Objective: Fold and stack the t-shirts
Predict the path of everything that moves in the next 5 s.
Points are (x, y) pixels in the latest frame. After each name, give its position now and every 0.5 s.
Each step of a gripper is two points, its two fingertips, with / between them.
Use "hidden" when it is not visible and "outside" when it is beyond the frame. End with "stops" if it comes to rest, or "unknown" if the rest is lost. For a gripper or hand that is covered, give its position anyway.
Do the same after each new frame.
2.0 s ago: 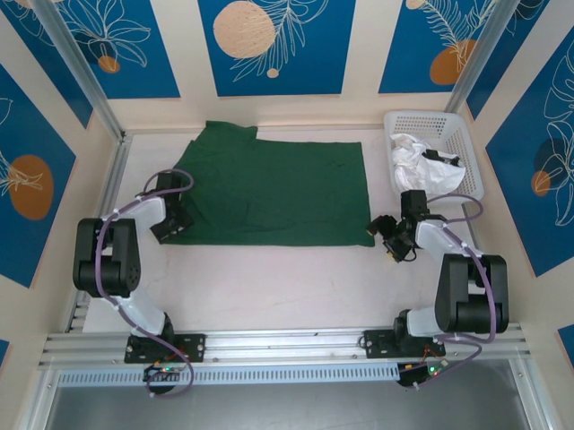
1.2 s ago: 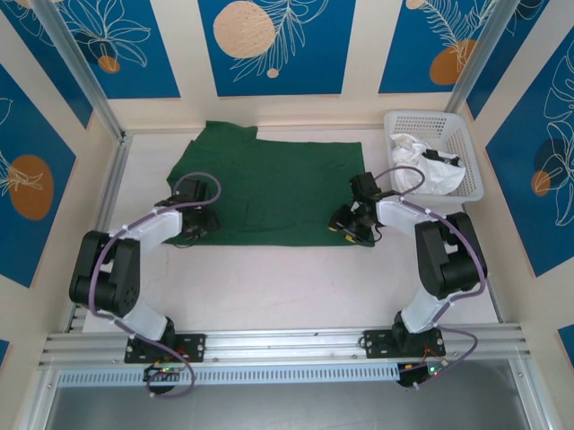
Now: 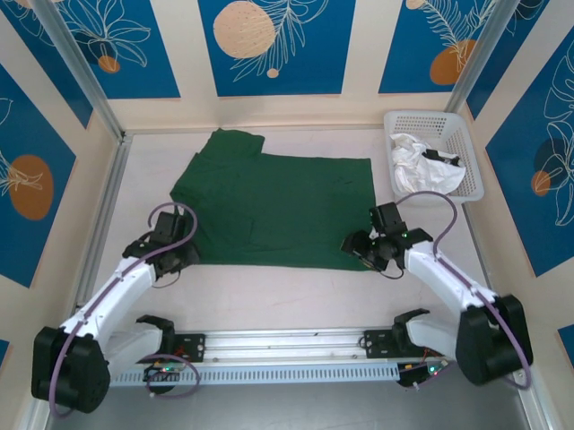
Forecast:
green t-shirt: (272, 206) (272, 206) (266, 212) (263, 225) (264, 229) stops
robot's left gripper: (182, 259)/(193, 254) (219, 244)/(219, 244) (209, 256)/(209, 256) (198, 281)/(198, 281) (192, 233)/(213, 226) (213, 145)/(234, 140) (210, 145)/(226, 141) (213, 145)/(226, 141) (213, 147)/(228, 143) (218, 149)/(220, 148) (219, 148)/(219, 148)
robot's right gripper: (346, 249)/(362, 259) (279, 252)/(285, 253) (262, 262)/(267, 263) (257, 284)/(263, 284) (268, 266)/(287, 268) (327, 169)/(345, 177) (339, 153)/(356, 159) (345, 158)/(363, 164) (352, 167)/(370, 173) (356, 171)/(371, 175) (361, 173)/(365, 174)

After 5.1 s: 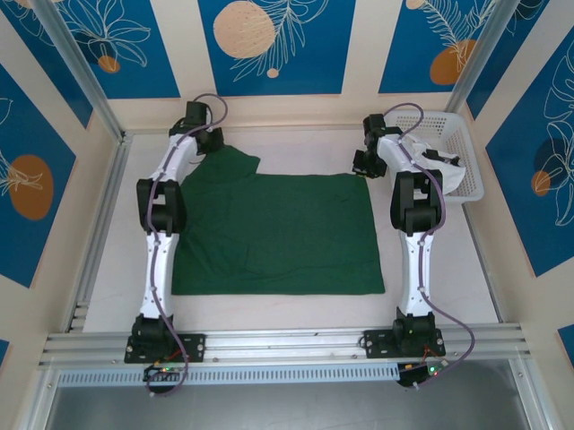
green t-shirt: (265, 229) (265, 229) (265, 232) (267, 241) (268, 246) stops
robot's left gripper: (219, 145)/(219, 145) (217, 146)/(217, 146) (211, 161)/(211, 161) (194, 186)/(194, 186) (186, 199)/(186, 199) (151, 212)/(169, 201) (187, 186)/(197, 182) (180, 195)/(186, 192) (176, 199)/(183, 195) (185, 192)/(198, 185) (193, 210)/(205, 204)
robot's right gripper: (362, 174)/(364, 175) (358, 175)/(358, 175) (361, 180)/(361, 180) (370, 197)/(370, 197) (369, 201)/(369, 201) (377, 210)/(386, 218) (339, 190)/(347, 195) (344, 201)/(351, 204) (348, 199)/(363, 205) (261, 196)/(274, 197) (227, 211)/(238, 210)

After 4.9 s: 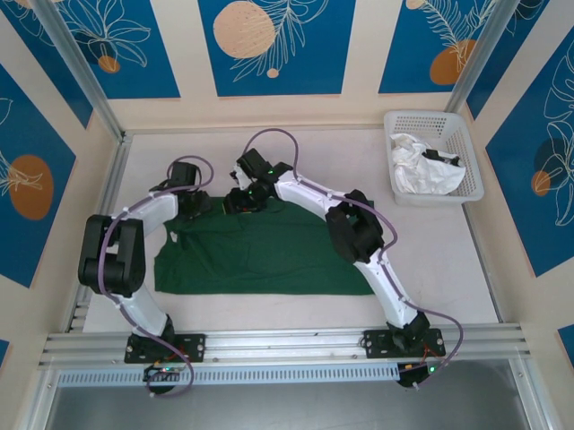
robot's left gripper: (193, 212)/(206, 206) (196, 205)/(208, 200) (195, 205)/(207, 200) (195, 206)/(207, 200) (194, 205)/(206, 199) (194, 205)/(206, 199) (194, 205)/(207, 198) (185, 192)/(200, 186) (188, 225)/(200, 219) (173, 233)/(190, 220) (186, 216)/(197, 208)
robot's right gripper: (229, 211)/(240, 210) (228, 212)/(239, 211) (228, 215)/(237, 214) (226, 218)/(232, 217) (229, 230)/(233, 229) (232, 242)/(233, 242) (236, 251)/(243, 247) (283, 207)/(295, 208) (319, 201)/(332, 206) (328, 204)/(342, 211) (330, 204)/(344, 211)

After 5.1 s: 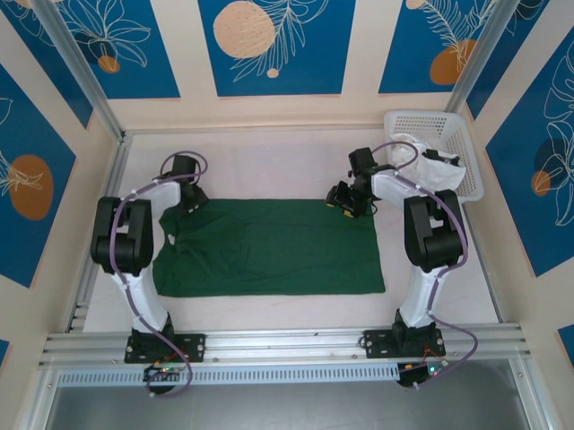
green t-shirt: (267, 248) (271, 241) (276, 238) (276, 238) (276, 236) (285, 231) (285, 227) stops
robot's left gripper: (188, 210)/(199, 203) (209, 174)/(219, 167) (259, 157)/(274, 152) (212, 160)/(233, 152) (206, 207)/(218, 200) (240, 175)/(253, 169) (256, 164)/(271, 160) (246, 161)/(265, 156) (240, 147)/(265, 140) (231, 224)/(254, 222) (220, 305)/(235, 304)
robot's right gripper: (330, 204)/(344, 211) (325, 219)/(339, 227) (325, 241)/(343, 254) (307, 256)/(325, 259) (285, 304)/(298, 301) (259, 294)/(273, 295) (234, 283)/(249, 286) (236, 287)/(252, 288) (237, 282)/(258, 280) (328, 271)/(345, 278) (336, 300)/(348, 306)

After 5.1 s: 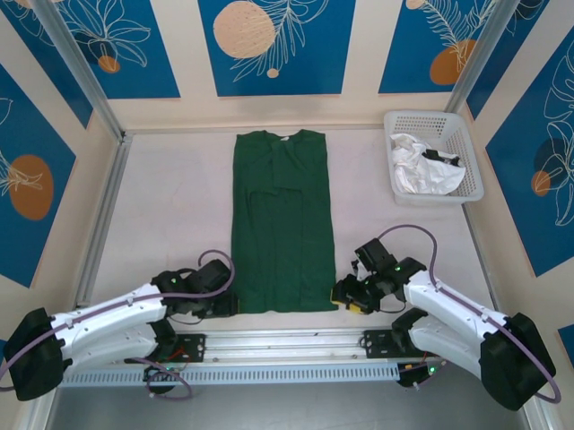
green t-shirt: (283, 224) (283, 224) (283, 224) (283, 225) (283, 228) (283, 222) (283, 202) (282, 198) (282, 197) (282, 196) (280, 204)
robot's left gripper: (219, 309)/(233, 308) (222, 310)/(235, 308) (232, 309)/(241, 306) (232, 307)/(232, 307) (229, 315)/(229, 315) (234, 276)/(234, 276) (235, 217)/(235, 217) (238, 201)/(238, 201) (233, 202)/(237, 200) (227, 189)/(236, 186) (248, 238)/(249, 238)
robot's right gripper: (334, 300)/(347, 306) (330, 300)/(342, 305) (329, 298)/(338, 301) (333, 300)/(335, 301) (334, 313)/(334, 313) (332, 269)/(332, 269) (331, 215)/(331, 215) (331, 204)/(331, 204) (329, 200)/(333, 204) (332, 206)/(337, 210) (307, 237)/(309, 238)

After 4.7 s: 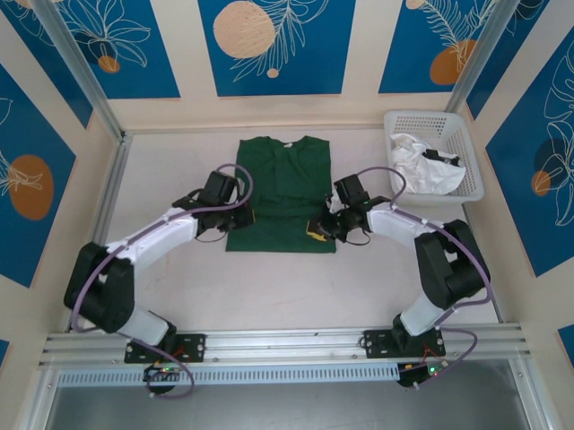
green t-shirt: (282, 196) (279, 211) (276, 227) (274, 233) stops
robot's left gripper: (249, 218)/(250, 218) (247, 246)/(248, 246) (232, 287)/(235, 287) (226, 280)/(232, 280) (234, 258)/(246, 258) (228, 253)/(241, 253) (234, 243)/(247, 243) (235, 236)/(244, 235) (228, 236)/(239, 233) (207, 240)/(230, 233) (210, 293)/(225, 289)
robot's right gripper: (309, 231)/(312, 233) (307, 248)/(309, 249) (310, 283)/(313, 284) (303, 274)/(310, 275) (281, 264)/(288, 264) (284, 245)/(291, 246) (293, 221)/(300, 222) (307, 230)/(314, 231) (318, 227)/(324, 231) (324, 242)/(341, 251) (324, 280)/(340, 286)

